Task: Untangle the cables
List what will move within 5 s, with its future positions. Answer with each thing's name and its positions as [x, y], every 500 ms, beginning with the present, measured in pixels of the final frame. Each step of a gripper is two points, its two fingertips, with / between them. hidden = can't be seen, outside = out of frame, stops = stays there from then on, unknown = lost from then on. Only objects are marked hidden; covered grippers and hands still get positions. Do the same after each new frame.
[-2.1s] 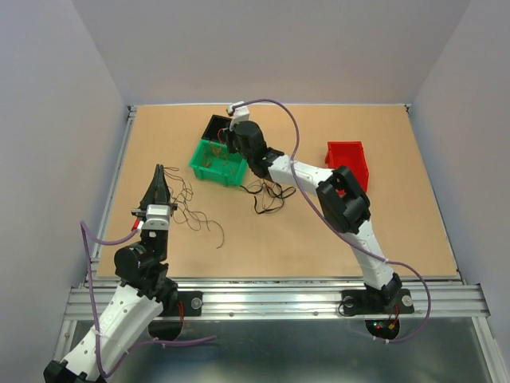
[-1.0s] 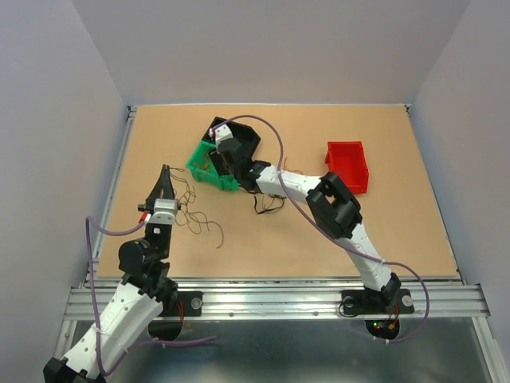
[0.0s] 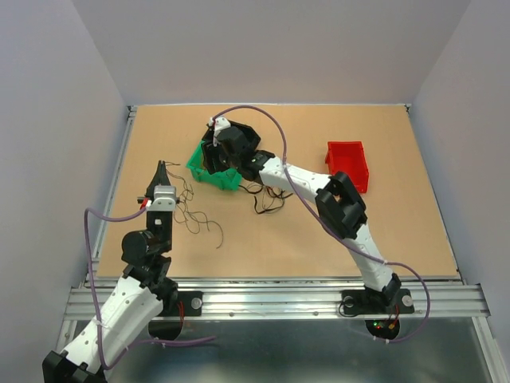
thin brown cable: [185, 198] [185, 198] [185, 198] [186, 198] [186, 198] [186, 198] [187, 198] [187, 198] [189, 199] [196, 200] [200, 202]
robot's left gripper: [163, 160]/[163, 160] [162, 160]/[162, 160] [163, 160]/[163, 160] [165, 160]/[165, 160] [166, 160]/[166, 160] [166, 160]/[166, 160] [166, 160]/[166, 160] [168, 160]/[168, 160] [172, 160]/[172, 160] [186, 165]/[186, 165] [192, 168]/[192, 168]
robot's right gripper: [205, 162]/[217, 156] [204, 161]/[214, 157] [207, 160]/[218, 156] [201, 155]/[212, 150] [201, 163]/[209, 160] [208, 163]/[208, 163] [222, 160]/[222, 160] [219, 171]/[221, 169] [217, 149]/[231, 141] [287, 157]/[303, 156] [291, 172]/[306, 174]

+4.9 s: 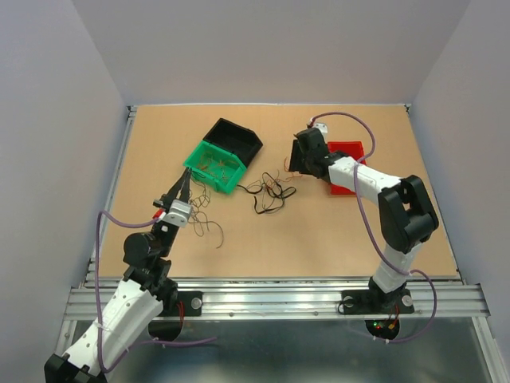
thin orange cable: [284, 175] [283, 174] [283, 168] [278, 141] [227, 149] [220, 160] [219, 163] stops
thin brown cable: [198, 201] [205, 203] [211, 206] [213, 207] [196, 200] stops
robot's left gripper: [191, 167]/[191, 167] [199, 169]/[199, 169] [209, 174]/[209, 174] [216, 178]/[216, 178] [182, 163]/[182, 163] [178, 163]/[178, 163] [178, 163]/[178, 163] [178, 163]/[178, 163] [177, 163]/[177, 163] [179, 163]/[179, 163] [181, 157]/[181, 157]
robot's right gripper: [293, 166]/[309, 167] [285, 176]/[299, 179] [294, 167]/[294, 167] [292, 131]/[292, 131] [236, 141]/[236, 141] [225, 152]/[225, 152] [222, 158]/[222, 158] [215, 169]/[215, 169] [216, 169]/[217, 168] [212, 159]/[220, 154] [226, 177]/[239, 166]

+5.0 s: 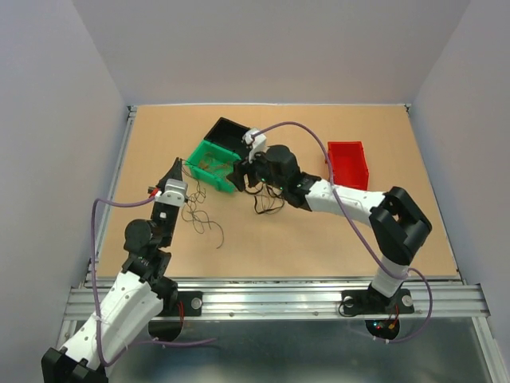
thin brown cable: [194, 197] [213, 176] [232, 200] [244, 206] [253, 213] [255, 217] [257, 220] [260, 220] [264, 220] [264, 214] [259, 198]
thin brown cable: [202, 216] [219, 205] [230, 218] [236, 223] [241, 227] [244, 229] [246, 230] [250, 230] [255, 230] [256, 228] [254, 223]
robot's left gripper: [181, 157]/[181, 157] [196, 126]/[196, 126] [226, 160]/[226, 160] [248, 177]/[248, 178] [264, 184]/[265, 185] [270, 191]/[270, 193] [272, 194]/[273, 195] [272, 183]/[274, 204] [270, 182]/[272, 200] [272, 190]/[272, 190] [269, 184]/[269, 184]
robot's right gripper: [226, 177]/[239, 166] [236, 205]/[244, 192] [251, 199]/[258, 189] [259, 204]/[265, 194] [259, 212]/[266, 196] [266, 215]/[274, 201] [269, 209]/[273, 201] [277, 196]/[277, 196] [282, 192]/[282, 192] [272, 193]/[272, 193] [260, 203]/[265, 192]

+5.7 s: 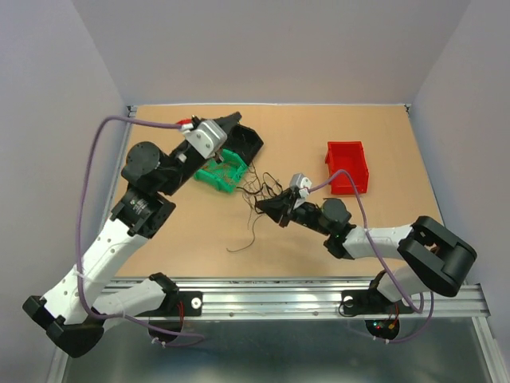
thin brown cable: [251, 176] [216, 126] [185, 92] [193, 158] [223, 178] [232, 196] [241, 198] [243, 192] [232, 162] [206, 113] [199, 89]
thin brown cable: [250, 215] [249, 218] [249, 221] [248, 217] [247, 208] [243, 216] [245, 218] [243, 217] [241, 217] [248, 211] [258, 204]
robot's left gripper: [240, 114]/[240, 114] [233, 43]/[233, 43] outside [202, 81]/[202, 81] [213, 131]/[213, 131] [227, 136]/[227, 136] [225, 134]/[225, 134] [233, 134]/[233, 134] [232, 124]/[232, 124] [116, 2]/[116, 2] [196, 7]/[196, 7]
robot's right gripper: [255, 202]/[255, 202] [246, 183]/[248, 181] [242, 204]/[247, 196] [238, 219]/[244, 191] [233, 194]/[249, 171] [225, 205]/[237, 184] [229, 223]/[235, 199] [229, 223]/[234, 200] [231, 202]/[231, 202] [258, 180]/[258, 180] [274, 176]/[274, 176]

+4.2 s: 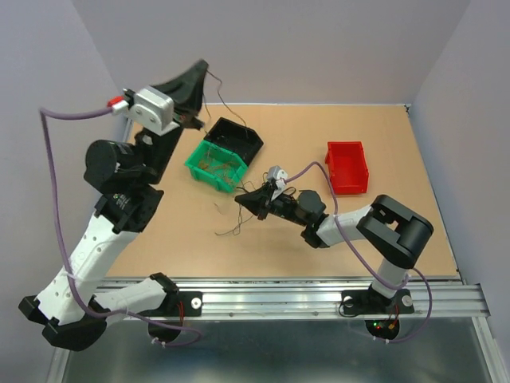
thin brown cable: [222, 136] [196, 99] [224, 98] [235, 104] [229, 114] [233, 127] [234, 132] [236, 136] hidden hidden [238, 135]
thin brown cable: [241, 217] [252, 207] [260, 205] [264, 208] stops
robot's left gripper: [202, 59]/[202, 59] [109, 1]/[109, 1] [240, 33]/[240, 33] [226, 53]/[226, 53] [229, 87]/[229, 87] [230, 104]/[231, 104] [228, 118]/[231, 120] [242, 130]/[242, 130] [245, 144]/[245, 144] [237, 139]/[241, 147] [234, 106]/[244, 121]
robot's right gripper: [235, 196]/[235, 196] [269, 173]/[269, 173] [280, 180]/[280, 180] [294, 186]/[294, 186] [293, 190]/[293, 190] [294, 188]/[294, 188] [294, 189]/[294, 189] [292, 191]/[292, 191] [290, 195]/[290, 195] stops

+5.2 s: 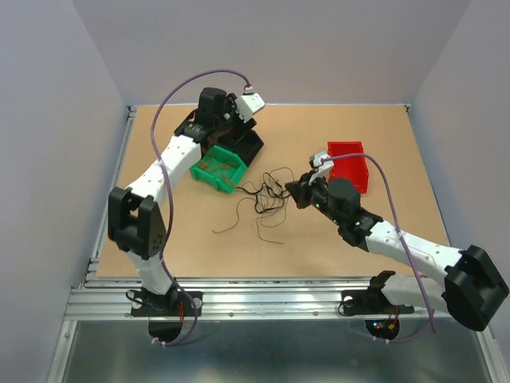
thin brown cable: [262, 207] [280, 150] [296, 132] [360, 108] [367, 116] [361, 132] [350, 151] [342, 160] [344, 164] [344, 163] [342, 160]
robot's left gripper: [234, 117]/[246, 132] [238, 127]/[254, 147] [239, 151]/[254, 170] [240, 150]/[254, 169] [240, 150]/[254, 169] [240, 150]/[254, 169] [240, 150]/[254, 169] [239, 149]/[254, 168] stops
robot's right gripper: [285, 183]/[285, 183] [289, 116]/[289, 116] [314, 91]/[314, 91] [378, 56]/[378, 56] [408, 47]/[408, 47] [406, 64]/[406, 64] [384, 95]/[384, 95] [368, 118]/[368, 118] [362, 153]/[362, 153] [345, 173]/[345, 173] [335, 169]/[335, 169]

